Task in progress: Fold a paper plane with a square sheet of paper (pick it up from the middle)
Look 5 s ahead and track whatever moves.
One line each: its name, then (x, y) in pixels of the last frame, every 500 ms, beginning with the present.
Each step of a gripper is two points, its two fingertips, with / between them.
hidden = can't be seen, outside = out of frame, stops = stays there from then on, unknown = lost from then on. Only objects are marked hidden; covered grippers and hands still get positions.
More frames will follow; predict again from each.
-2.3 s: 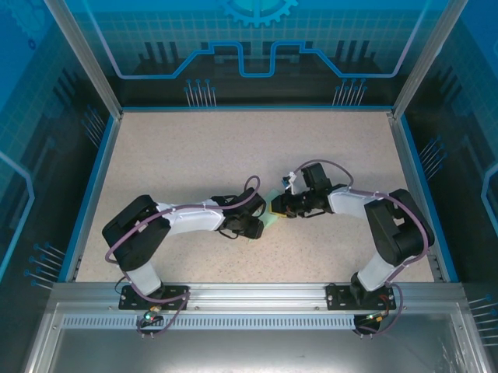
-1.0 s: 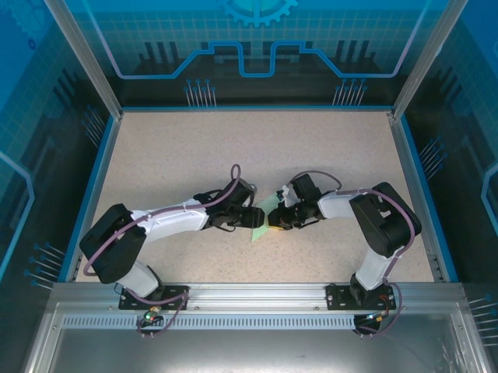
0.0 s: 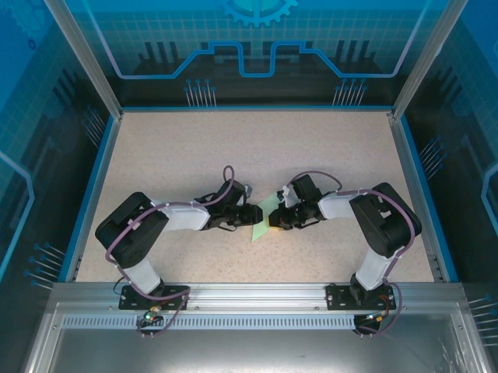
robot's left gripper: (253, 218)/(261, 217) (252, 217)/(259, 216) (254, 213)/(258, 213) (255, 213)/(257, 213) (261, 213)/(262, 213) (264, 215)/(265, 215) (265, 219)/(266, 220) (265, 220)/(267, 220) (266, 220)/(267, 220) stops

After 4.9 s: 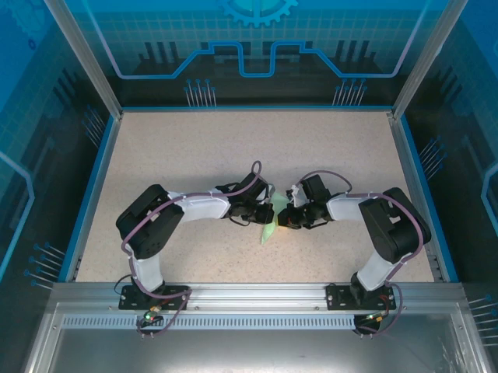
robot's left gripper: (270, 219)/(271, 219) (267, 214)/(269, 214) (259, 216)/(269, 217) (260, 225)/(265, 225) (263, 226)/(263, 226) (263, 225)/(263, 225) (264, 226)/(264, 226) (265, 227)/(266, 227) (267, 229)/(268, 229) stops

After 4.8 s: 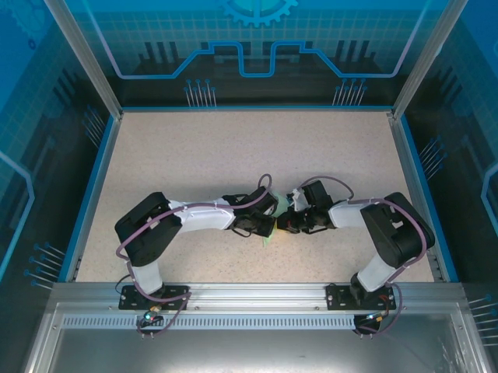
robot's left gripper: (268, 229)/(269, 230) (269, 228)/(270, 229) (272, 227)/(272, 227) (270, 227)/(270, 227) (270, 227)/(271, 228) (271, 227)/(272, 227) (271, 226)/(273, 227) (272, 226)/(273, 227) (271, 226)/(274, 227) (261, 229)/(270, 234) (257, 234)/(265, 239)
robot's right gripper: (275, 227)/(276, 227) (276, 228)/(276, 228) (276, 228)/(276, 228) (276, 228)/(277, 228) (276, 228)/(277, 228) (277, 227)/(277, 228) (280, 216)/(282, 218) (278, 211)/(282, 215) (279, 211)/(280, 212) (281, 215)/(281, 215) (281, 216)/(281, 216)

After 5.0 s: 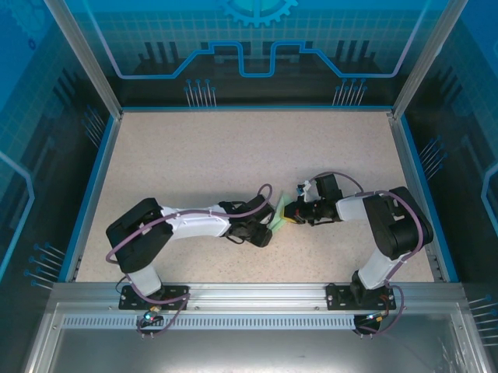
robot's right gripper: (281, 216)/(281, 216) (281, 215)/(281, 216) (281, 213)/(281, 213) (280, 214)/(280, 214) (279, 214)/(279, 214) (280, 215)/(280, 215) (279, 216)/(279, 216) (277, 217)/(277, 217) (274, 216)/(276, 217) (271, 214)/(274, 216) (270, 214)/(274, 216)

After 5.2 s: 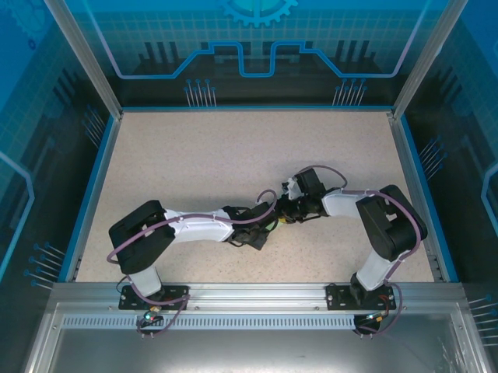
green folded paper: (275, 216) (275, 217) (273, 219) (273, 220) (273, 221) (273, 222) (274, 224) (275, 226) stops
robot's left gripper: (256, 236)/(257, 236) (255, 235)/(259, 237) (253, 232)/(258, 235) (252, 234)/(255, 235) (253, 235)/(254, 236) (253, 237)/(255, 239) (252, 237)/(258, 240) (254, 241)/(259, 243) (255, 245)/(259, 247) stops
robot's right gripper: (268, 215)/(272, 217) (268, 217)/(269, 218) (268, 219)/(268, 219) (267, 218)/(268, 219) (267, 218)/(267, 218) (268, 221)/(268, 221) (270, 224)/(270, 224) (272, 227)/(272, 227) stops

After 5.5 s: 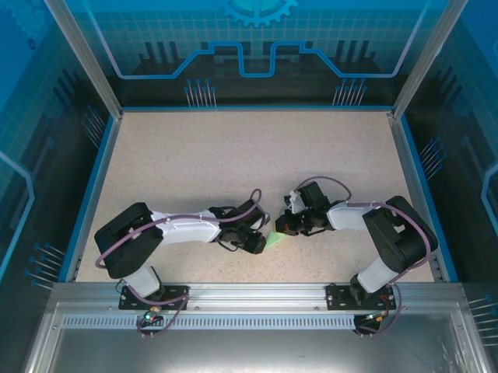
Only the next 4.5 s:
green folded paper: (277, 231) (278, 231) (279, 231) (280, 232) (282, 234) (283, 236) (285, 239) (286, 242) stops
robot's left gripper: (255, 245)/(261, 247) (262, 241)/(270, 245) (266, 241)/(275, 245) (264, 243)/(272, 247) (263, 242)/(270, 246) (263, 242)/(269, 246) (263, 242)/(271, 247) (262, 243)/(273, 250) stops
robot's right gripper: (275, 230)/(275, 230) (275, 232)/(275, 232) (275, 232)/(275, 232) (274, 231)/(274, 231) (275, 232)/(275, 232) (279, 236)/(279, 236) (282, 239)/(282, 239) (283, 241)/(283, 241) stops

